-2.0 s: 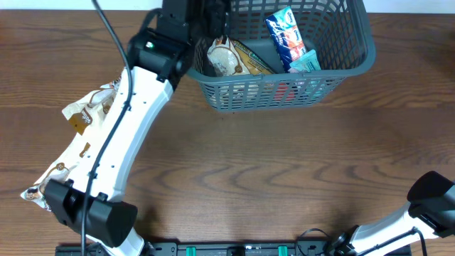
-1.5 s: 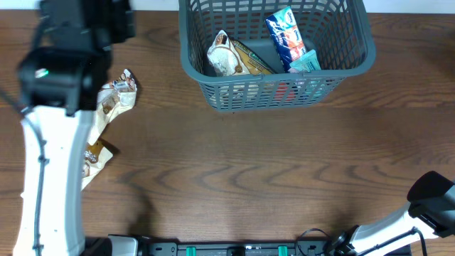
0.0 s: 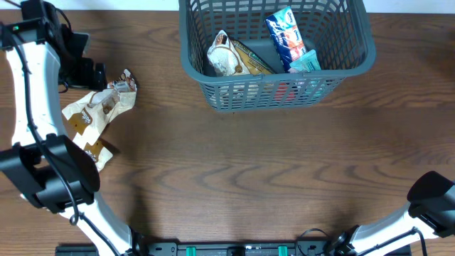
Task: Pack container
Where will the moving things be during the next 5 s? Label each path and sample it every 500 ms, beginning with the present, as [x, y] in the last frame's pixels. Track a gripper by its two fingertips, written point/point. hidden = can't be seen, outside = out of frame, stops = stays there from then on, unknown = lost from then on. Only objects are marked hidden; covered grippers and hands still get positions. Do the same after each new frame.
cream and brown snack pouch: [102, 106] [102, 106] [102, 106] [102, 106] [104, 106] [104, 102] [113, 69] [128, 29] [173, 23] [225, 24] [243, 35]
robot's left gripper: [65, 80]/[102, 86] [71, 92]/[103, 102] [82, 84]/[111, 96] [93, 101]/[119, 111] [103, 108]/[113, 112] [106, 102]/[108, 102] [120, 77]/[122, 77] [120, 9]/[123, 10] outside [246, 1]/[248, 2] [244, 20]/[246, 21]

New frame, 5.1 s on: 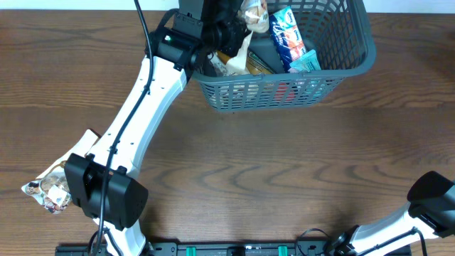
cream and brown snack pouch: [242, 38] [235, 44] [248, 68] stops
robot's left gripper: [241, 27]/[243, 28] [227, 34]/[237, 40] [217, 21]/[243, 34] outside [27, 40]/[87, 28] outside [42, 190]/[24, 149] [69, 193]/[54, 159] [70, 188]/[55, 155] [70, 189]/[46, 162] [79, 191]/[51, 169]

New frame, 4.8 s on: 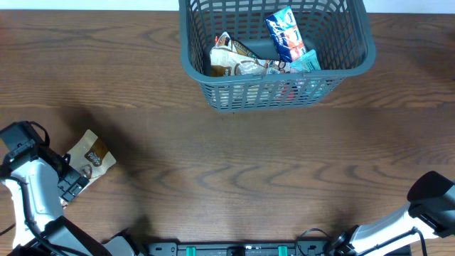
cream and brown snack pouch: [71, 171] [71, 171] [71, 171] [70, 171] [69, 171] [67, 169] [58, 165] [48, 110] [84, 41] [170, 24] [240, 16]
robot's left gripper: [75, 186]/[48, 163] [83, 200]/[56, 180] [73, 205]/[47, 183] [71, 198]/[47, 175] [71, 190]/[48, 166] [71, 187]/[56, 169] [62, 176]/[61, 175] [49, 109]/[48, 107] [82, 24]/[83, 24] outside [238, 0]/outside
robot's right gripper: outside outside outside outside outside outside outside [453, 71]/outside [451, 68]/outside stops

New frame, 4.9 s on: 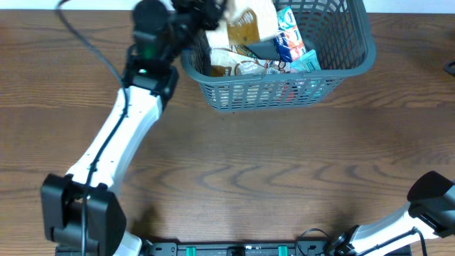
cream and brown snack pouch: [238, 11] [247, 38] [249, 39] [244, 50] stops
robot's left gripper: outside [245, 21]/[246, 21] [237, 20]/[252, 22] [235, 11]/[253, 14] outside [65, 45]/[111, 38] [39, 109]/[92, 103] [33, 132]/[87, 127] [39, 140]/[91, 135] [50, 161]/[100, 155] [58, 180]/[106, 175]
robot's right gripper: [450, 67]/outside [450, 67]/outside [450, 67]/outside [450, 67]/outside [450, 68]/outside [447, 67]/outside outside [403, 102]/[447, 116] [368, 153]/[419, 158] [353, 174]/[401, 177] [334, 188]/[376, 190]

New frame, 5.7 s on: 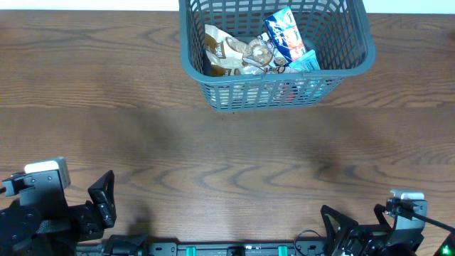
robot's left gripper: [58, 181]/[106, 175] [58, 181]/[106, 175] [58, 181]/[106, 175] [58, 181]/[106, 175] [58, 181]/[106, 175] [58, 181]/[106, 175] [58, 181]/[106, 175] [58, 181]/[106, 175] [58, 181]/[106, 175] [55, 161]/[103, 155] [53, 150]/[104, 151]
robot's right gripper: [329, 207]/[373, 206] [349, 174]/[404, 164] [341, 160]/[402, 138] [319, 146]/[366, 129] [322, 142]/[368, 130] [314, 144]/[355, 134] [316, 146]/[356, 139] stops

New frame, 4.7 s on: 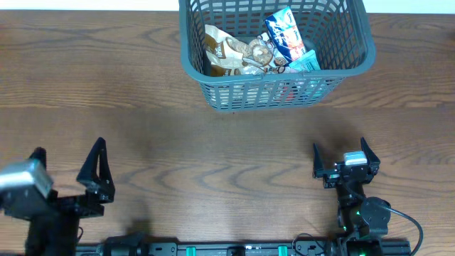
robot's left gripper: [46, 147]/[96, 142] [62, 143]/[112, 147] [91, 132]/[132, 138] [105, 133]/[141, 137] [121, 143]/[152, 145] [118, 144]/[150, 145] stops

